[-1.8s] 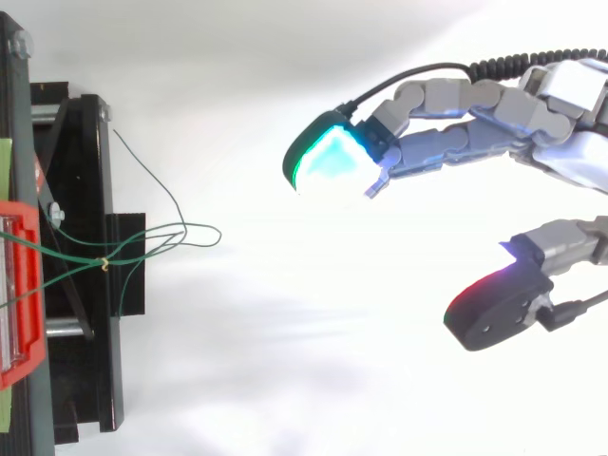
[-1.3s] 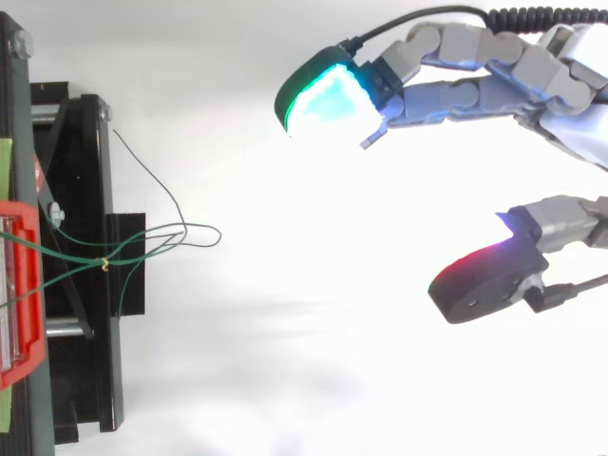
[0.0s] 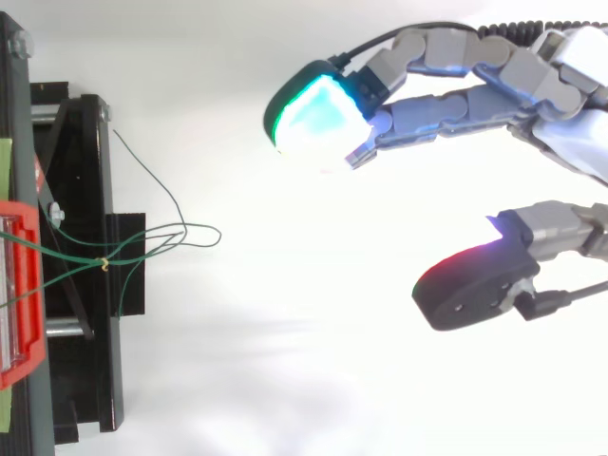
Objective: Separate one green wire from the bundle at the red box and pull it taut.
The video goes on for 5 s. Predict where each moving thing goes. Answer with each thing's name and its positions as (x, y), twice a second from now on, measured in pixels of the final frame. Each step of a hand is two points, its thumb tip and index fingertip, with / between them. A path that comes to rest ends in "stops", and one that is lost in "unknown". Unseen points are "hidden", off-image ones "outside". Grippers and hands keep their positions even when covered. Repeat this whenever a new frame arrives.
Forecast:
green wire bundle: (116, 247) (116, 247) (116, 247) (116, 247) (116, 247) (116, 247) (116, 247) (117, 253) (119, 263) (122, 278) (125, 291)
robot hand: (410, 281)/(295, 162) (372, 270)/(284, 173) (333, 259)/(272, 184) (308, 243)/(256, 169) (283, 229)/(232, 150) (218, 229)/(174, 152) (160, 261)/(122, 186) (143, 298)/(109, 228) (141, 325)/(112, 263) (137, 348)/(115, 296) (128, 360)/(116, 326)

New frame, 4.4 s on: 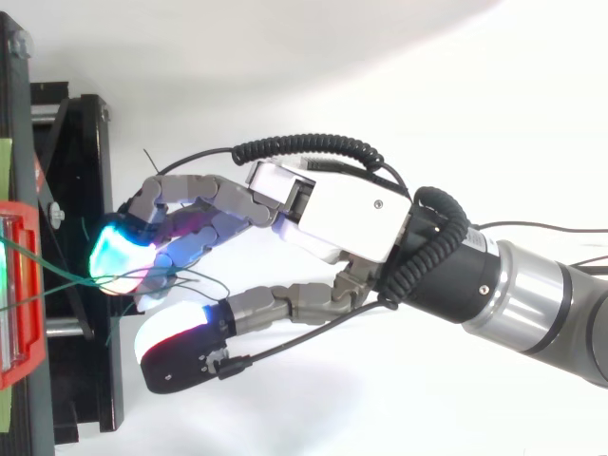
green wire bundle: (122, 276) (125, 288) (128, 299) (133, 304) (139, 309) (145, 307) (148, 306) (145, 306) (148, 302) (152, 297) (157, 294)
robot hand: (139, 346)/(115, 290) (130, 358)/(115, 320) (123, 368)/(117, 346) (127, 371)/(121, 352) (130, 374)/(125, 359) (129, 357)/(129, 356) (131, 366)/(128, 355) (129, 357)/(129, 354) (139, 344)/(142, 348) (152, 331)/(159, 340) (161, 333)/(166, 338)

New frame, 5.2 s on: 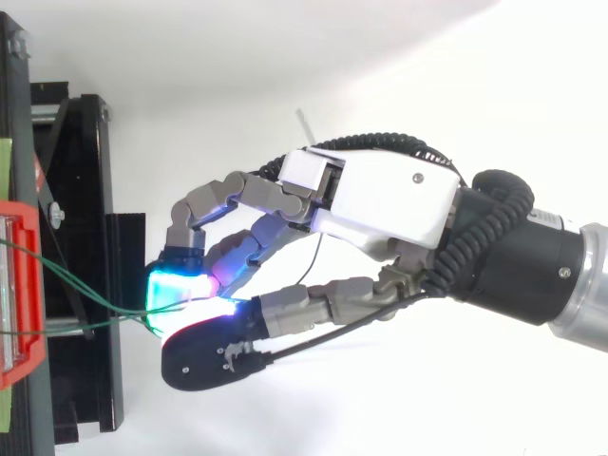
green wire bundle: (160, 294) (158, 290) (161, 286) (157, 281) (154, 275) (151, 271) (146, 270) (130, 275) (125, 276) stops
robot hand: (162, 338)/(167, 338) (161, 334)/(168, 333) (169, 318)/(178, 323) (170, 291)/(182, 308) (172, 289)/(186, 303) (177, 300)/(189, 303) (181, 308)/(189, 304) (170, 287)/(185, 304) stops

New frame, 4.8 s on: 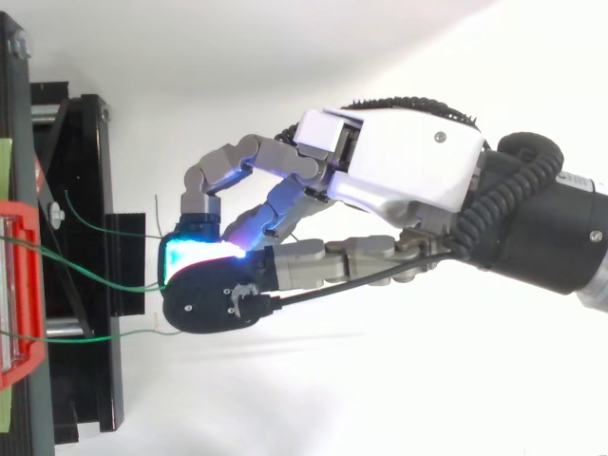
robot hand: (167, 284)/(184, 305) (167, 284)/(187, 303) (169, 283)/(188, 304) (171, 285)/(186, 308) (174, 294)/(182, 317) (177, 302)/(178, 326) stops

